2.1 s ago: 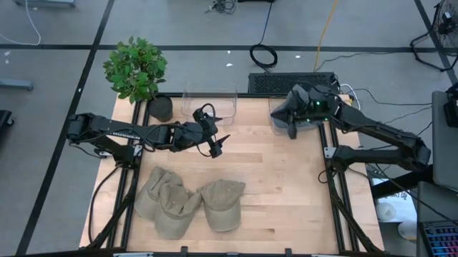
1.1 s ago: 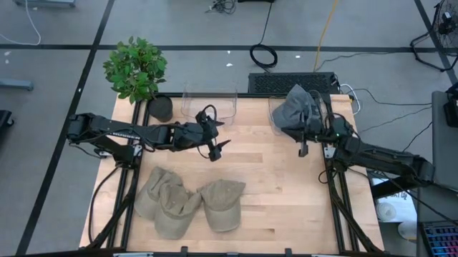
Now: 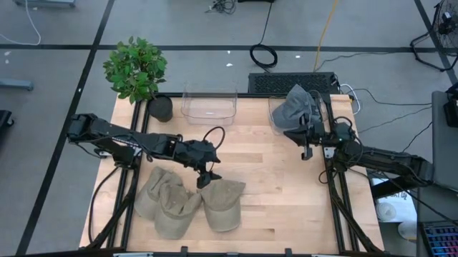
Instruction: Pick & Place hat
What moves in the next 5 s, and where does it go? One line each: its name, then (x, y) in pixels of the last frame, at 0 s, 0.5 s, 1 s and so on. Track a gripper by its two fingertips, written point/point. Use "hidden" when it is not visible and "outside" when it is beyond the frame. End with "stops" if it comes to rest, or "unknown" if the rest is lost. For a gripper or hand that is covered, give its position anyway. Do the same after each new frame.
khaki baseball cap: (222, 204) (222, 204) (222, 204) (223, 202) (225, 196) (227, 180) (228, 170) (229, 162) (230, 150) (235, 147) (240, 147)
robot's left gripper: (221, 162)/(222, 177) (220, 172)/(221, 186) (219, 179)/(220, 192) (220, 183)/(221, 192) (222, 178)/(222, 178) (225, 159)/(225, 159) (225, 160)/(225, 160) (224, 159)/(224, 159) (232, 146)/(231, 146) (239, 150)/(238, 150) (240, 148)/(240, 149)
robot's right gripper: (284, 133)/(284, 132) (284, 141)/(283, 134) (283, 141)/(281, 134) (281, 142)/(280, 135) (280, 141)/(279, 134) (274, 143)/(273, 136) (249, 153)/(247, 142) (243, 163)/(238, 153) (242, 158)/(237, 149) (244, 160)/(238, 153) (244, 160)/(238, 153)

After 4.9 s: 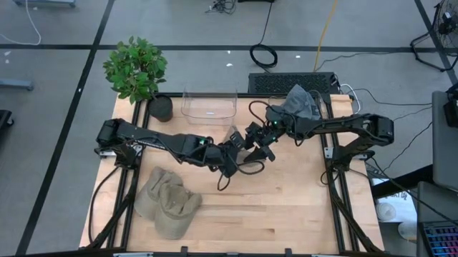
khaki baseball cap: (240, 147) (242, 148) (248, 150) (252, 131) (257, 113) (257, 104) (255, 102) (269, 94) (276, 91) (272, 89) (269, 86)
robot's left gripper: (240, 149)/(240, 149) (242, 149)/(242, 149) (243, 141)/(243, 146) (232, 116)/(239, 131) (217, 107)/(226, 119) (218, 108)/(226, 118) (219, 107)/(228, 118) (240, 101)/(247, 111) (250, 85)/(254, 93) (252, 89)/(255, 96) (255, 100)/(255, 101)
robot's right gripper: (244, 160)/(238, 153) (241, 157)/(239, 153) (240, 154)/(240, 154) (240, 152)/(240, 152) (254, 113)/(254, 113) (255, 106)/(255, 106) (254, 104)/(254, 104) (269, 95)/(269, 95) (281, 90)/(281, 90) (273, 94)/(273, 94) (270, 97)/(270, 96)

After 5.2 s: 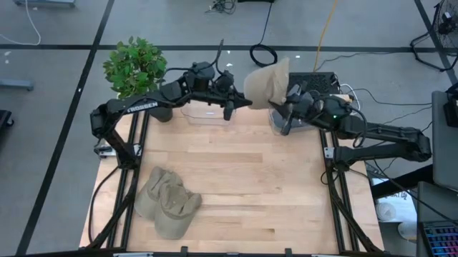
khaki baseball cap: (268, 85) (239, 73) (220, 81) (215, 97) (212, 103) (212, 104) (213, 105) (210, 106) stops
robot's left gripper: (252, 101)/(252, 101) (219, 88)/(219, 89) (204, 93)/(204, 93) (203, 107)/(203, 108) (200, 108)/(200, 108) (203, 113)/(203, 113) (195, 108)/(199, 110) (190, 99)/(199, 103) (197, 89)/(203, 92) (212, 95)/(212, 95) (228, 103)/(228, 104)
robot's right gripper: (269, 101)/(271, 97) (274, 110)/(280, 96) (272, 111)/(278, 98) stops

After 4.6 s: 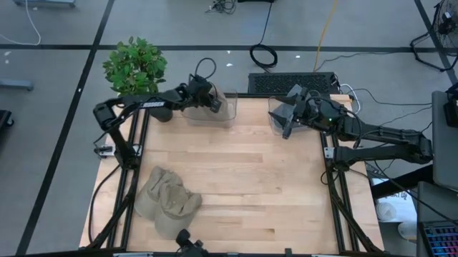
khaki baseball cap: (208, 107) (210, 108) (212, 109) (213, 111) (214, 112) (215, 113) (216, 114) stops
robot's left gripper: (214, 97)/(214, 97) (228, 103)/(229, 103) (219, 93)/(219, 94) (230, 104)/(230, 104) (213, 104)/(213, 104) (206, 110)/(206, 110) (209, 105)/(209, 105) (213, 117)/(213, 117) (216, 118)/(216, 119) (217, 114)/(218, 116) (201, 151)/(201, 160)

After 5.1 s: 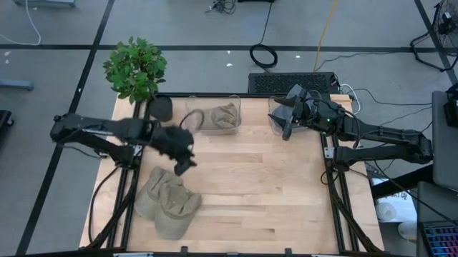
khaki baseball cap: (177, 211) (177, 211) (177, 211) (177, 211) (177, 211) (177, 211) (188, 207) (203, 175) (209, 145) (216, 134) (218, 133)
robot's left gripper: (196, 156)/(198, 164) (177, 179)/(184, 184) (170, 208)/(177, 211) (159, 195)/(170, 196) (160, 197)/(169, 198) (162, 198)/(166, 198) (181, 195)/(181, 195) (201, 160)/(201, 160) (203, 136)/(203, 136) (208, 124)/(208, 124) (209, 123)/(209, 123)
robot's right gripper: (269, 114)/(274, 101) (269, 114)/(274, 101) (269, 114)/(274, 101) (269, 114)/(274, 101) (269, 113)/(274, 101) (269, 113)/(274, 101) (269, 113)/(274, 101) (269, 113)/(274, 101) (269, 111)/(274, 100) (248, 128)/(250, 118) (228, 137)/(228, 129)

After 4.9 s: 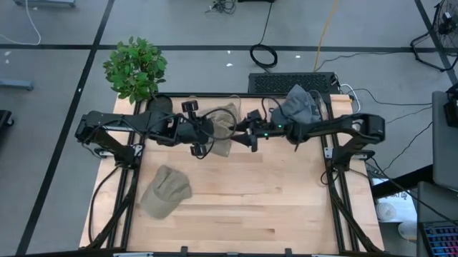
khaki baseball cap: (218, 133) (218, 133) (223, 134) (235, 118) (251, 111) (259, 109) (260, 102) (258, 97) (259, 102) (257, 107) (256, 112)
robot's left gripper: (209, 123)/(209, 123) (209, 123)/(209, 123) (209, 121)/(209, 122) (198, 102)/(208, 113) (221, 107)/(226, 114) (235, 106)/(237, 110) (236, 104)/(238, 108) (239, 101)/(240, 105) (239, 101)/(241, 105) (248, 110)/(246, 112) (247, 115)/(242, 116)
robot's right gripper: (230, 136)/(229, 128) (224, 139)/(223, 131) (226, 141)/(226, 140) (240, 121)/(240, 120) (256, 100)/(256, 100) (260, 95)/(261, 94) (259, 89)/(259, 88) (249, 87)/(249, 86) (253, 99)/(253, 99) (252, 114)/(252, 114) (254, 93)/(254, 92)

